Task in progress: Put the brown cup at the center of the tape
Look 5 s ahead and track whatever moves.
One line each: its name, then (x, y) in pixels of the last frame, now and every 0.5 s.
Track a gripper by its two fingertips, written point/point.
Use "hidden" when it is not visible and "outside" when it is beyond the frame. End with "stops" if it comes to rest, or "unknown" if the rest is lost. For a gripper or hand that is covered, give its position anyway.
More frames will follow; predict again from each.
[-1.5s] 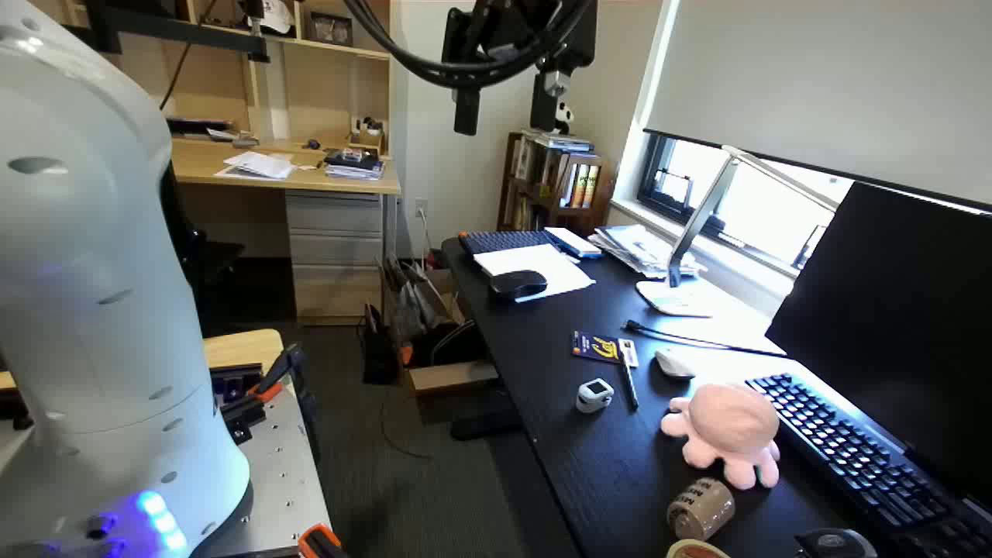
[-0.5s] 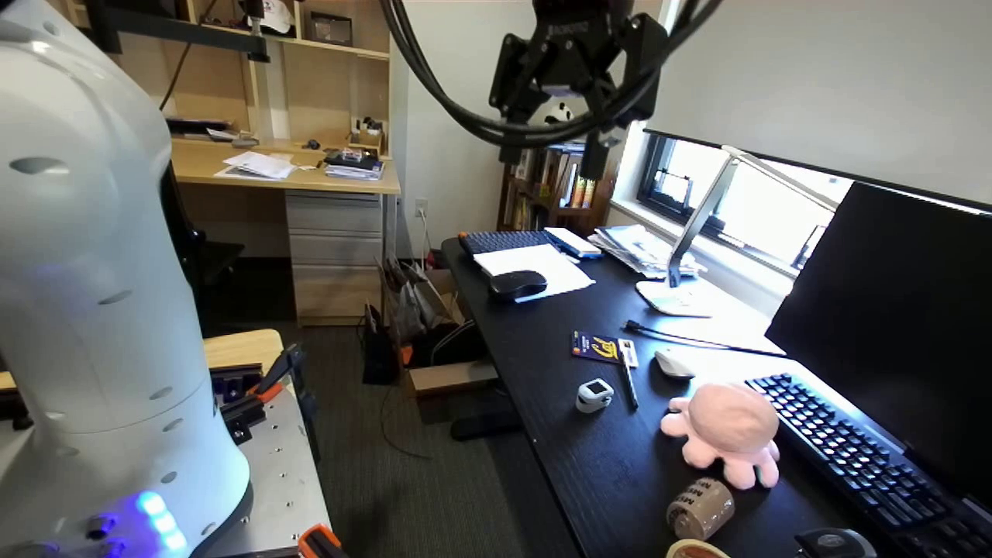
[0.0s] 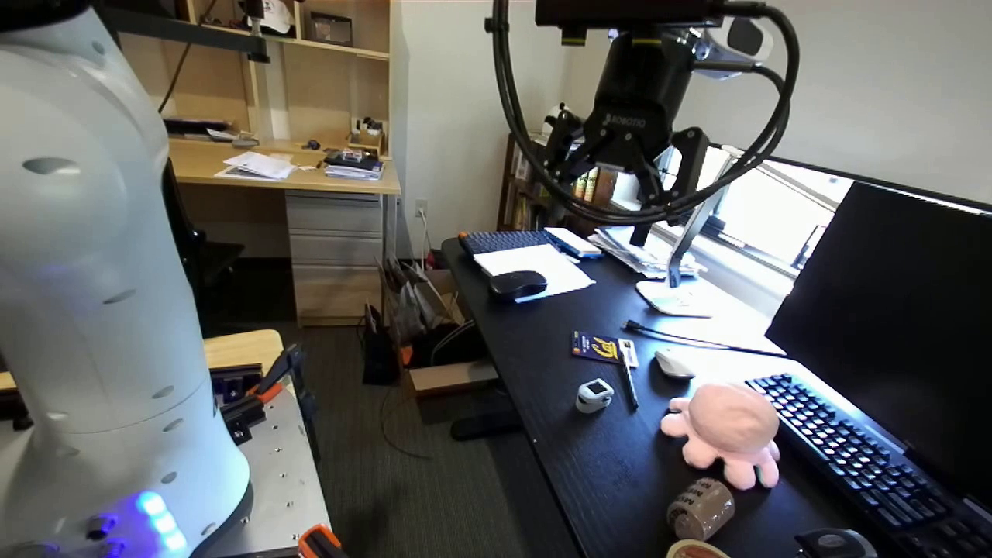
brown cup: (701, 508) (701, 508) (701, 508) (701, 508) (701, 508) (701, 508) (701, 508) (701, 508) (701, 508) (704, 507) (739, 457)
gripper: (635, 245)/(560, 221) (651, 255)/(577, 231) (729, 347)/(648, 313) (719, 410)/(649, 365) (726, 422)/(657, 376) (749, 477)/(682, 429) (747, 509)/(684, 458) (748, 514)/(687, 463) (745, 530)/(686, 481) (723, 520)/(692, 494) (761, 472)/(734, 444)

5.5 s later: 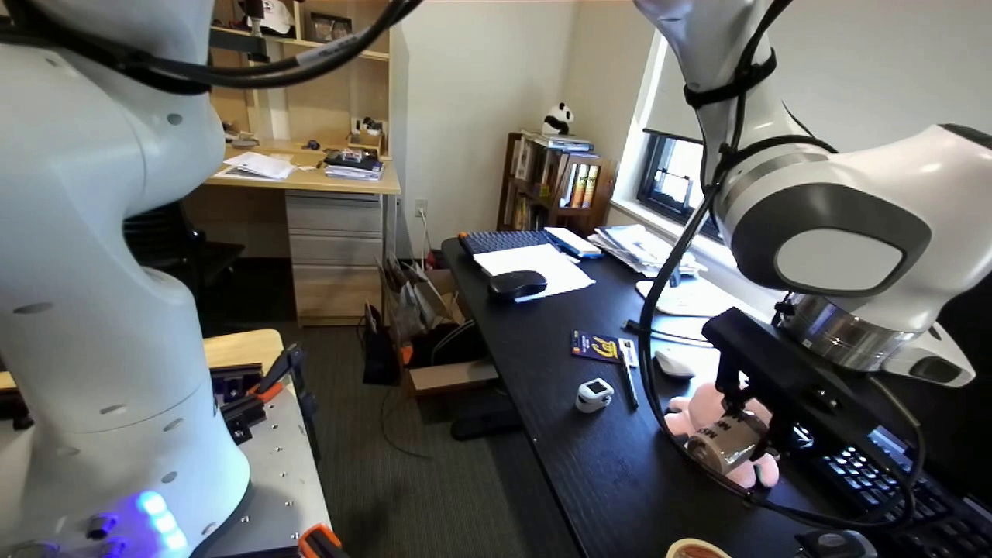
brown cup: (727, 442) (725, 467) (724, 493) hidden hidden hidden (701, 552) hidden hidden hidden hidden
gripper: (751, 456)/(725, 428) (754, 519)/(728, 487) (765, 500)/(740, 468) (848, 467)/(814, 440) (859, 507)/(820, 476) (858, 508)/(818, 477) (802, 508)/(766, 478) (753, 524)/(717, 492) (760, 547)/(720, 515) (749, 537)/(710, 509) (750, 535)/(701, 501)

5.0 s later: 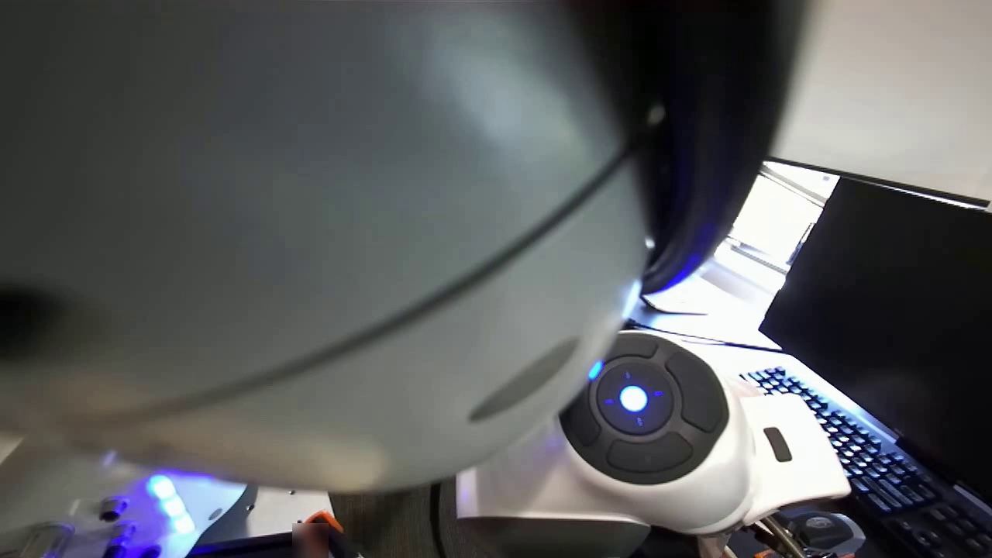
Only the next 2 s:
gripper: (750, 535)/(701, 501) (786, 545)/(697, 485) (779, 496)/(693, 444) (718, 426)/(646, 385) (706, 325)/(638, 300)

